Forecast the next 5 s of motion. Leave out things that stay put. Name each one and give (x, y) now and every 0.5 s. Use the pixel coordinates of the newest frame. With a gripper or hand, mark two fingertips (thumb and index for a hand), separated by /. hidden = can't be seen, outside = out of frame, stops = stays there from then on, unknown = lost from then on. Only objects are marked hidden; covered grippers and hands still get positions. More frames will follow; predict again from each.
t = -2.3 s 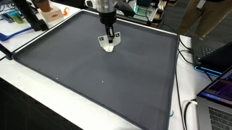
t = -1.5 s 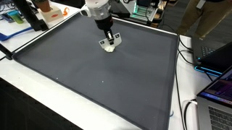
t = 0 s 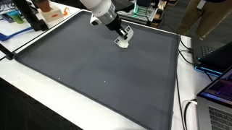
white dough lump: (123, 44) (116, 45) (108, 46) (101, 47) stops
white scraper with black markers: (124, 36) (116, 38) (108, 40) (101, 42) (109, 36) (117, 30) (124, 24) (127, 17) (129, 10) (144, 7) (171, 7)
human hand: outside outside outside outside outside outside outside outside outside (166, 5)/(167, 8) (180, 8)/(181, 12)
gripper: (125, 38)/(125, 38) (118, 41)/(118, 42) (105, 43)/(106, 44) (100, 43)/(100, 44) (102, 43)/(102, 43) (114, 39)/(114, 39) (126, 22)/(127, 22) (134, 6)/(134, 6) (130, 13)/(130, 13) outside outside

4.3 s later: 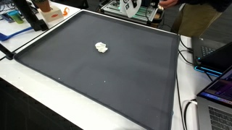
white scraper with black markers: (131, 6) (158, 7) (185, 8) hidden hidden hidden hidden hidden hidden hidden hidden
human hand: (159, 3)/(161, 6) (173, 6)/(175, 10) (188, 10)/(189, 14) outside outside outside outside outside outside outside outside
gripper: (134, 6)/(134, 6) outside outside (113, 2)/(125, 6) (115, 8)/(126, 14) (112, 10)/(124, 14) (102, 9)/(114, 14) (101, 9)/(113, 14) (101, 14)/(113, 20) (94, 21)/(105, 28) (95, 26)/(106, 32)

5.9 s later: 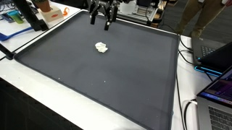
gripper: (93, 25)/(106, 30) (92, 33)/(105, 40) (95, 40)/(107, 46) (95, 39)/(107, 46) (94, 38)/(107, 45) (98, 38)/(111, 44) (98, 39)/(111, 44) (98, 38)/(111, 43) (93, 33)/(107, 39) (92, 34)/(105, 39) (86, 29)/(99, 35)

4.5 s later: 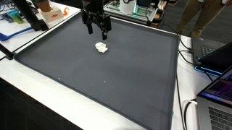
gripper: (91, 34)/(104, 39) (85, 29)/(99, 35) (84, 28)/(97, 34) (82, 32)/(96, 39) (81, 36)/(94, 44) (84, 34)/(97, 42) (85, 33)/(97, 41) (82, 36)/(95, 44) (83, 39)/(95, 47) stops

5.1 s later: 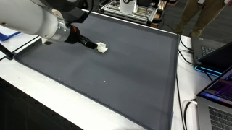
gripper: (85, 39)/(96, 46) (87, 40)/(98, 47) (86, 41)/(97, 48) (83, 40)/(94, 48) (84, 37)/(96, 45) (82, 44)/(93, 52) (78, 41)/(90, 48) (82, 31)/(95, 37) (89, 33)/(102, 38) (93, 34)/(106, 39) (96, 27)/(109, 32)

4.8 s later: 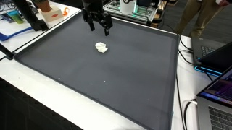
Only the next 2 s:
gripper: (93, 30)/(107, 35) (102, 24)/(114, 28) (104, 21)/(116, 24) (103, 19)/(115, 23) (103, 18)/(115, 23)

